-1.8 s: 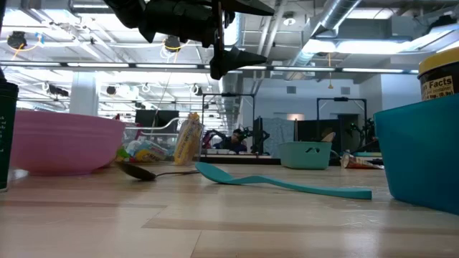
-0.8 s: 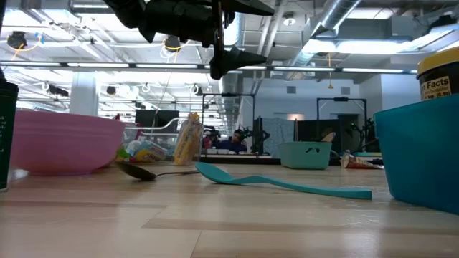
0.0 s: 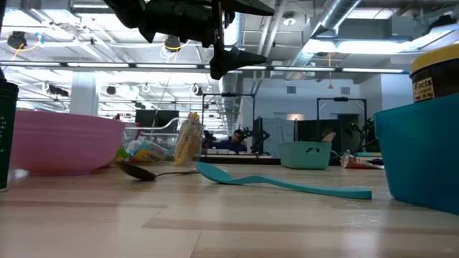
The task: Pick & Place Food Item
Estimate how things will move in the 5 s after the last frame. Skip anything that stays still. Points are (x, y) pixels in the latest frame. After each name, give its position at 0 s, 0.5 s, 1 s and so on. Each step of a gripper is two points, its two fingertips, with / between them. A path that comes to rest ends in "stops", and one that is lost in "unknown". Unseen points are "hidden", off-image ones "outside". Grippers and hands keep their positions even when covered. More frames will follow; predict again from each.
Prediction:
robot's left gripper: (267, 58)/(274, 13) (267, 58)/(274, 13) (267, 58)/(274, 13) (267, 58)/(274, 13) (267, 58)/(274, 13) (268, 56)/(275, 8) (274, 36)/outside (276, 25)/outside (276, 24)/outside outside outside
robot's right gripper: outside outside outside outside outside outside/(352, 3) (337, 13)/(339, 22) (339, 47)/(342, 53) (348, 62)/(351, 68) stops

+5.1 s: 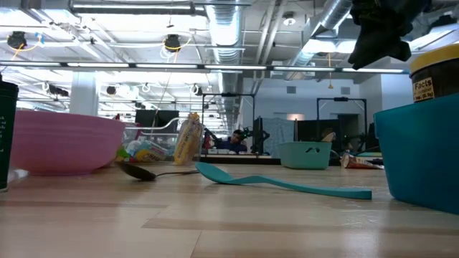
robot's left gripper: outside outside (233, 8)/outside (199, 62)/(207, 49) (202, 71)/(203, 70) (209, 88)/(209, 88) (208, 78)/(208, 78) (202, 91)/(202, 91) (182, 116)/(182, 116) (173, 126)/(173, 126) (173, 134)/(173, 134)
robot's right gripper: (350, 65)/(354, 70) (350, 65)/(354, 70) (350, 64)/(354, 70) (350, 64)/(354, 69) (348, 70)/(351, 74) (346, 75)/(350, 79) (344, 77)/(348, 81) stops

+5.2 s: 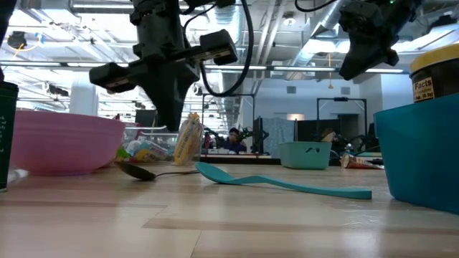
robot's left gripper: (175, 132)/(175, 132) (176, 132)/(176, 132) (172, 139)/(172, 139) (158, 140)/(158, 140) (182, 153)/(182, 153) (170, 166)/(170, 166) (164, 166)/(164, 166) (168, 166)/(168, 166) (161, 166)/(177, 166) (166, 166)/(179, 166) (167, 166)/(180, 166)

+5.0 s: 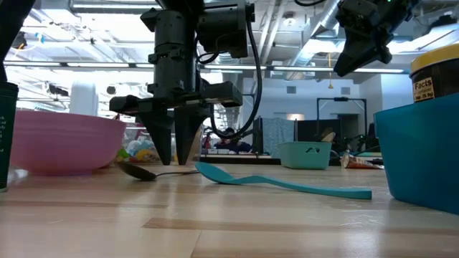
metal spoon: (161, 172) (161, 172) (161, 172) (161, 172) (161, 172) (161, 172) (167, 165) (201, 126) (239, 100) (254, 89) (269, 77)
robot's left gripper: (167, 166)/(180, 166) (163, 176)/(176, 177) (165, 176)/(174, 177) (167, 176)/(173, 177) (162, 182)/(173, 182) (168, 180)/(170, 180) (172, 175)/(173, 175) (209, 123)/(209, 122) (249, 89)/(249, 89) (261, 79)/(261, 79) (275, 66)/(276, 66)
robot's right gripper: (336, 73)/(339, 76) (336, 73)/(339, 76) (336, 73)/(339, 76) (336, 73)/(339, 76) (336, 73)/(339, 76) (335, 73)/(338, 76) (335, 73)/(338, 76) (333, 71)/(336, 74) (314, 54)/(317, 60) (301, 43)/(305, 51) (296, 49)/(301, 58)

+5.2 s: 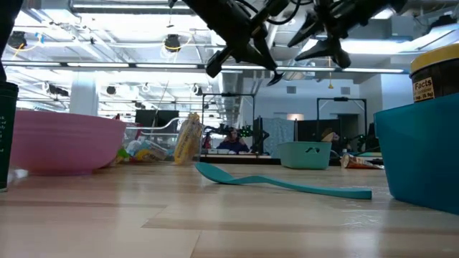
metal spoon: (275, 73) (275, 74) (274, 75) (274, 75) (274, 75) (275, 75) (275, 75) (275, 74) (284, 83) (301, 98) (314, 105)
robot's left gripper: (275, 67)/(276, 67) (275, 68)/(275, 68) (275, 69)/(275, 69) (275, 70)/(275, 69) (276, 70)/(276, 69) (277, 69)/(277, 69) (277, 70)/(277, 69) (277, 70)/(277, 69) (277, 76)/(286, 67) (269, 67)/(281, 54) (272, 63)/(282, 51)
robot's right gripper: (289, 49)/(295, 61) (278, 50)/(284, 61) (271, 53)/(276, 63) (268, 48)/(272, 58) (270, 53)/(274, 61) (270, 54)/(273, 60) (271, 54)/(273, 60) (273, 58)/(273, 59) (275, 63)/(276, 64) (289, 75)/(289, 75) (300, 85)/(300, 85)

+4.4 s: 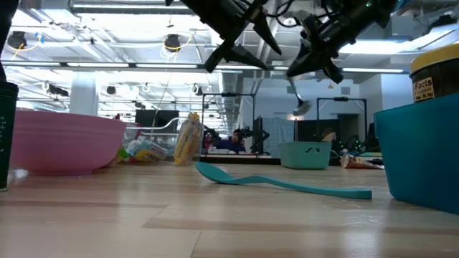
metal spoon: (298, 97) (312, 104) (314, 108) (315, 111) (309, 123) (301, 120) (300, 123) (298, 126) (297, 128) (297, 132) (297, 136)
robot's right gripper: (286, 75)/(286, 75) (298, 82)/(298, 82) (308, 89)/(308, 89) (310, 87)/(310, 87) (300, 98)/(300, 99) (299, 96)/(299, 96) (305, 94)/(305, 94) (302, 104)/(302, 104) (303, 104)/(303, 104) (305, 112)/(305, 112) (303, 113)/(303, 114)

